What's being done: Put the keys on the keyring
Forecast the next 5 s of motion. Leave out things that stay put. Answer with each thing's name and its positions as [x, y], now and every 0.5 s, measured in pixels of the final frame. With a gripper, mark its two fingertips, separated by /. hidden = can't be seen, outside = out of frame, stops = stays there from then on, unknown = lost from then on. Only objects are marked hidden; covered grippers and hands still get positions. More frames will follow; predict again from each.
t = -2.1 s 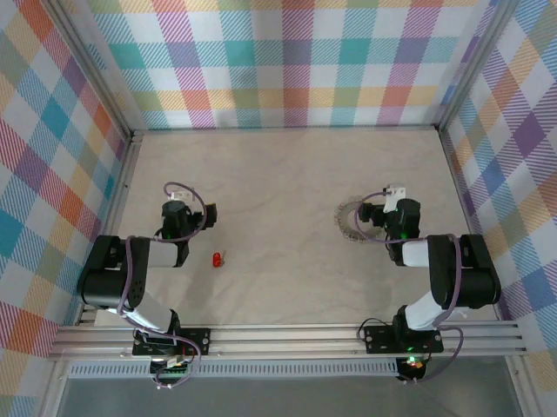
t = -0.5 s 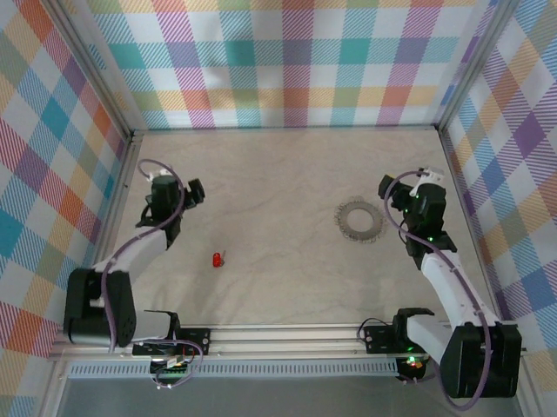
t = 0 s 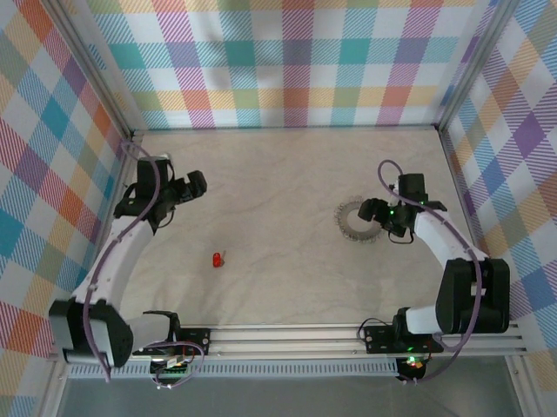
metal disc with keyrings: [359, 220] [359, 220] [336, 223] [312, 227] [302, 228] stops
robot's left gripper: [167, 191]/[197, 180] [178, 205]/[207, 196] [178, 205]/[206, 195] [174, 205]/[203, 195] [176, 207]/[205, 197] [177, 208]/[206, 197] [179, 209]/[207, 197] [179, 210]/[207, 197] [177, 210]/[206, 198] stops
robot's right gripper: [363, 214]/[384, 224] [343, 220]/[356, 224] [321, 219]/[337, 223] [262, 245]/[275, 242] [284, 239]/[293, 237] [293, 245]/[298, 246] [289, 248]/[301, 249] [306, 248]/[322, 246] [290, 247]/[312, 238] [310, 244]/[334, 238] [303, 234]/[315, 234]

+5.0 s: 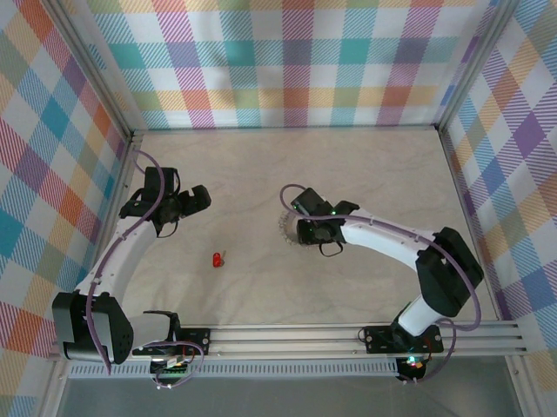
metal disc with keyrings: [304, 225] [304, 225] [304, 225] [304, 225] [304, 225] [304, 225] [304, 225] [302, 226] [299, 226] [296, 228] [293, 231]
robot's left gripper: [174, 209]/[203, 198] [174, 209]/[203, 198] [174, 209]/[203, 198] [175, 209]/[204, 198] [176, 209]/[205, 198] [178, 209]/[206, 198] [177, 210]/[206, 199] [176, 209]/[205, 198] [215, 198]/[236, 207] [260, 212]/[271, 232] [267, 215]/[275, 236]
robot's right gripper: [304, 234]/[316, 234] [291, 238]/[301, 238] [290, 236]/[297, 238] [290, 236]/[296, 239] [293, 236]/[296, 238] [293, 235]/[296, 236] [293, 236]/[295, 237] [295, 237]/[295, 237] [292, 228]/[292, 228] [292, 224]/[292, 225] [296, 224]/[296, 224]

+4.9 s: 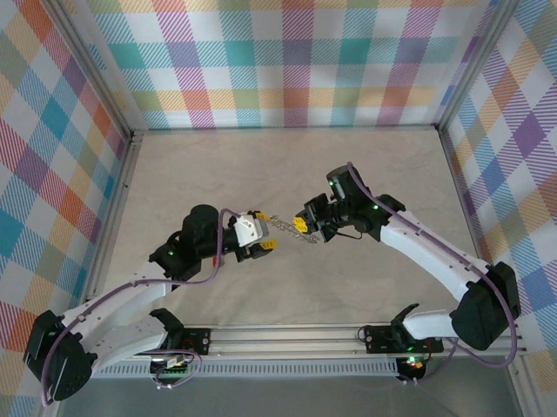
metal disc with keyrings: [293, 229] [292, 237] [290, 245] [289, 247] [285, 245] [287, 246] [283, 244] [286, 242] stops
robot's left gripper: [270, 222]/[276, 240] [270, 211]/[281, 244] [274, 206]/[286, 237] [273, 203]/[285, 232] [266, 192]/[280, 220] [260, 205]/[270, 228] [273, 223]/[277, 235] [276, 225]/[279, 232] [279, 223]/[283, 235] stops
robot's right gripper: [295, 223]/[295, 223] [297, 225]/[297, 226] [296, 228]/[296, 228] [292, 231]/[292, 231] [290, 230]/[290, 230] [289, 229]/[289, 229] [285, 229]/[285, 229] [286, 228]/[286, 228] [287, 227]/[287, 227] stops

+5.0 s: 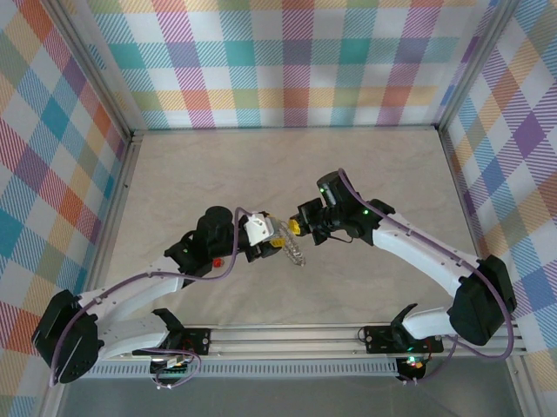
metal disc with keyrings: [290, 243] [292, 244] [293, 253] [291, 268] [291, 277] stops
robot's left gripper: [278, 223]/[284, 240] [283, 225]/[288, 237] [285, 225]/[289, 234] [261, 214]/[270, 222] [203, 207]/[223, 207] [186, 225]/[208, 215] [189, 229]/[211, 219] [189, 231]/[212, 220] stops
robot's right gripper: [290, 225]/[290, 226] [291, 225]/[291, 225] [290, 227]/[290, 227] [302, 211]/[307, 215] [300, 275]/[297, 258] [296, 303]/[287, 288] [294, 300]/[286, 294] [291, 301]/[284, 298] [292, 304]/[285, 301] [294, 303]/[290, 301] [294, 302]/[292, 301]

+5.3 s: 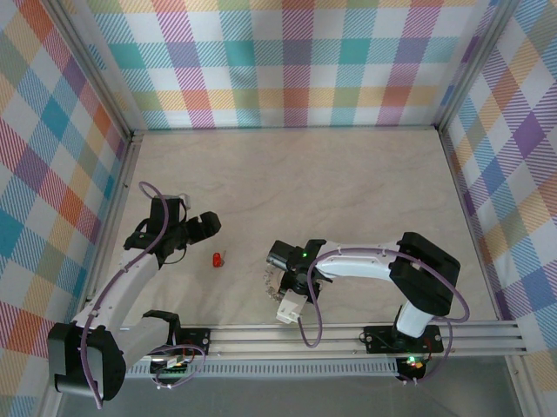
metal disc with keyrings: [291, 277] [291, 278] [287, 275] [272, 260] [268, 254] [276, 243] [275, 247] [275, 250] [276, 247] [271, 247] [268, 250]
robot's left gripper: [192, 232]/[215, 222] [193, 232]/[216, 222] [195, 228]/[216, 220] [207, 208]/[225, 206] [246, 214]/[252, 226] [253, 227]/[257, 241] [257, 222]/[261, 230] [262, 222]/[268, 232] [259, 226]/[266, 243] [257, 224]/[267, 242] [261, 237]/[263, 246]
robot's right gripper: [294, 302]/[293, 301] [295, 304]/[291, 303] [288, 302]/[288, 302] [272, 258]/[272, 257] [275, 239]/[275, 239] [276, 232]/[277, 232] [276, 232]/[276, 232] [275, 234]/[275, 233] [274, 234]/[275, 233] stops

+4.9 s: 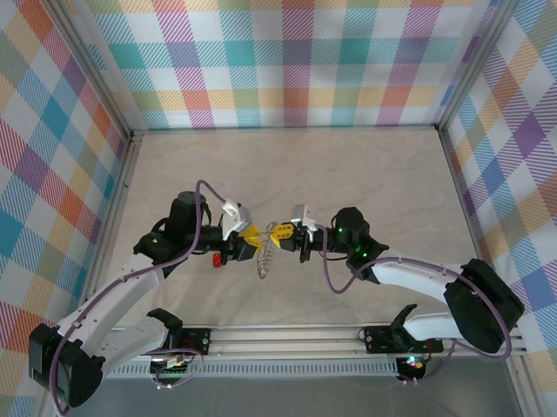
metal disc with keyrings: [267, 250] [270, 253] [268, 258] [266, 258] [266, 259] [264, 258] [271, 259] [273, 261] [273, 263] stops
robot's left gripper: [261, 236]/[263, 246] [257, 231]/[261, 242] [256, 229]/[261, 244] [261, 233]/[264, 248] [265, 241]/[265, 245] [264, 246]/[264, 246] [266, 247]/[266, 248] [268, 251]/[268, 251] [270, 251]/[270, 251] [271, 248]/[270, 255] [266, 249]/[264, 267]
robot's right gripper: [271, 234]/[271, 234] [269, 240]/[269, 240] [269, 243]/[269, 242] [269, 242]/[269, 242] [267, 242]/[267, 241] [266, 246]/[266, 243] [272, 255]/[272, 246] [275, 256]/[274, 248] [274, 254]/[273, 248] [273, 250]/[273, 250] [281, 254]/[281, 253]

